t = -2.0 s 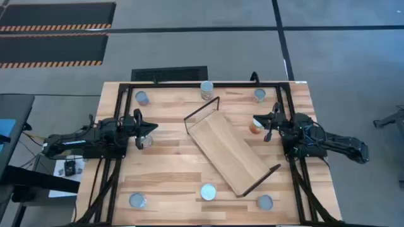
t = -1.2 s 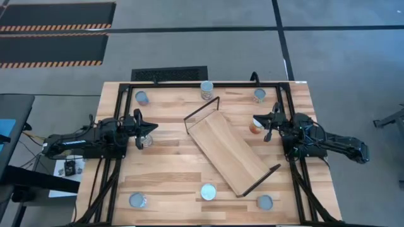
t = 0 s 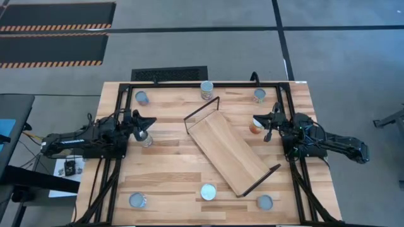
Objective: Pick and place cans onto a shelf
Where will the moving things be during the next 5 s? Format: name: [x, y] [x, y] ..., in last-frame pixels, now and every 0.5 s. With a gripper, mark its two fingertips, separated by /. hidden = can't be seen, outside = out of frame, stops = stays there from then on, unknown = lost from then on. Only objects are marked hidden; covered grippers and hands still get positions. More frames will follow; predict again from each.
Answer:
silver can with pale blue label: [144, 138] [144, 138] [144, 138] [144, 138] hidden hidden [173, 137] [215, 133] [221, 134] [226, 134] [230, 135]
robot's left gripper: [156, 118]/[156, 118] [158, 113]/[158, 113] [150, 132]/[151, 132] [143, 135]/[148, 138] [144, 136]/[146, 138] [149, 138]/[149, 138] [165, 136]/[165, 136] [208, 132]/[208, 132] [220, 129]/[220, 129] [225, 132]/[225, 132] [226, 132]/[226, 132]

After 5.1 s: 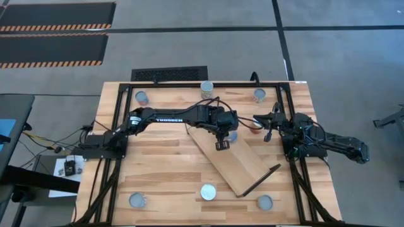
robot's left gripper: [227, 132]/[227, 132] [227, 133]/[227, 134] [226, 132]/[227, 134] [229, 122]/[229, 122] [234, 122]/[234, 122] [232, 118]/[232, 118] [191, 103]/[191, 103] [174, 98]/[174, 98] [167, 98]/[167, 98] stops
robot's right gripper: [253, 117]/[253, 116] [253, 117]/[253, 116] [253, 117]/[253, 116] [253, 117]/[253, 116] [253, 116]/[254, 115] [254, 115]/[254, 114] [261, 104]/[261, 103] [260, 102]/[260, 102] [253, 99]/[254, 98] [254, 97]/[261, 94] [254, 98]/[257, 97]

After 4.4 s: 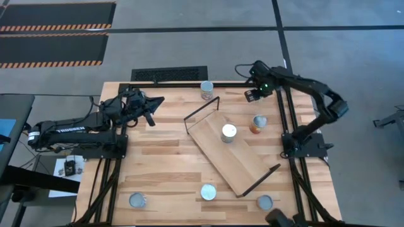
short can with grey lid: hidden hidden hidden [239, 111] [224, 115] hidden hidden hidden hidden [221, 118] [221, 118]
robot's right gripper: [254, 98]/[261, 96] [253, 99]/[258, 96] [253, 99]/[254, 98] [239, 115]/[239, 115] [223, 119]/[223, 118] [220, 120]/[220, 119] [219, 119]/[219, 119] [217, 121]/[217, 120] [215, 123]/[217, 120] [225, 110]/[225, 109] [224, 110]/[224, 110]

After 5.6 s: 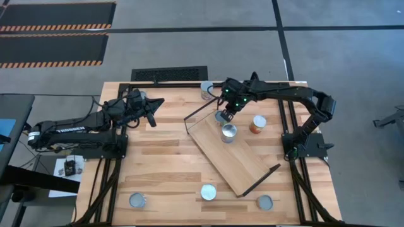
robot's right gripper: [225, 112]/[225, 112] [225, 114]/[225, 114] [227, 126]/[227, 126] [237, 117]/[237, 117] [259, 126]/[262, 123] [258, 130]/[261, 122] [257, 127]/[257, 122] [261, 125]/[261, 124] [253, 144]/[253, 143] [243, 152]/[243, 151] [243, 151]/[243, 145]

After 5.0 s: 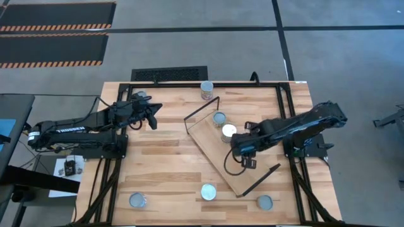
can with blue and red label: [142, 98] [142, 98] hidden hidden hidden hidden [170, 147] [187, 154] [209, 156] [225, 159] [229, 160]
robot's left gripper: [162, 105]/[162, 105] [161, 107]/[161, 107] [155, 104]/[155, 104] [144, 100]/[149, 102] [142, 99]/[145, 102] [154, 113]/[154, 113] [171, 151]/[171, 151] [185, 158]/[185, 158] [210, 158]/[210, 158] [227, 159]/[228, 159] [222, 163]/[223, 166]
robot's right gripper: [243, 151]/[243, 145] [245, 142]/[245, 141] [250, 127]/[250, 126] [254, 117]/[254, 117] [247, 113]/[247, 113] [249, 117]/[249, 117] [248, 120]/[248, 120] [241, 124]/[241, 124] [243, 125]/[243, 125] [252, 125]/[252, 125] [252, 128]/[252, 128]

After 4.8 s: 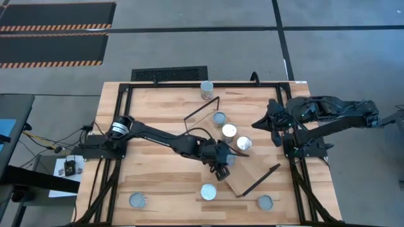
robot's left gripper: [226, 162]/[227, 165] [215, 161]/[215, 161] [193, 157]/[193, 157] [175, 147]/[175, 147] [165, 138]/[165, 138] stops
robot's right gripper: [252, 127]/[252, 126] [248, 137]/[248, 137] [237, 163]/[237, 161] [227, 174]/[230, 166] [226, 168]/[229, 162] [226, 167]/[227, 165] [240, 172]/[240, 171] [246, 169]/[247, 169] [250, 167]/[250, 167] [251, 167]/[254, 165] [253, 165]/[255, 162]

